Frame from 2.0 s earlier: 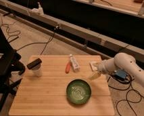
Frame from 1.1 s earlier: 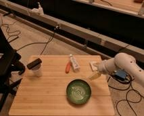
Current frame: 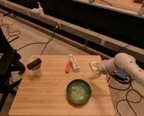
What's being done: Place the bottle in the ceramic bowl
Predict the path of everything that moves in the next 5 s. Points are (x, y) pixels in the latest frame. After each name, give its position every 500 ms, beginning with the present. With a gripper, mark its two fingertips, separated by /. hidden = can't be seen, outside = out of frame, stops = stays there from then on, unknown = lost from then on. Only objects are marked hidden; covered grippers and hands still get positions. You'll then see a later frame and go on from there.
plastic bottle with white label: (74, 63) (74, 63) (74, 63) (74, 63) (74, 63) (74, 63) (74, 63) (74, 63) (73, 63) (73, 62) (74, 60)
robot's right gripper: (90, 78)/(94, 65) (90, 74)/(94, 62) (85, 71)/(92, 61) (75, 66)/(82, 58) (74, 66)/(81, 57) (74, 68)/(81, 61) (74, 70)/(81, 64) (71, 70)/(79, 65) (73, 70)/(77, 66) (78, 67)/(79, 67) (80, 65)/(80, 64)

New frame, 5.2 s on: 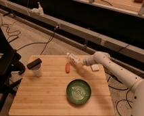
plastic bottle with white label: (74, 59) (74, 58) (78, 68) (81, 73) (81, 75) (80, 76) (80, 79) (81, 85) (81, 86) stops
robot's right gripper: (80, 63)/(80, 63) (80, 62)/(80, 61) (86, 71)/(86, 71) (90, 75)/(90, 74) (90, 75)/(90, 74) (89, 74)/(89, 74) (89, 78)/(89, 78) (90, 85)/(88, 81) (91, 86)/(87, 81) (90, 85)/(88, 82) (91, 87)/(87, 80)

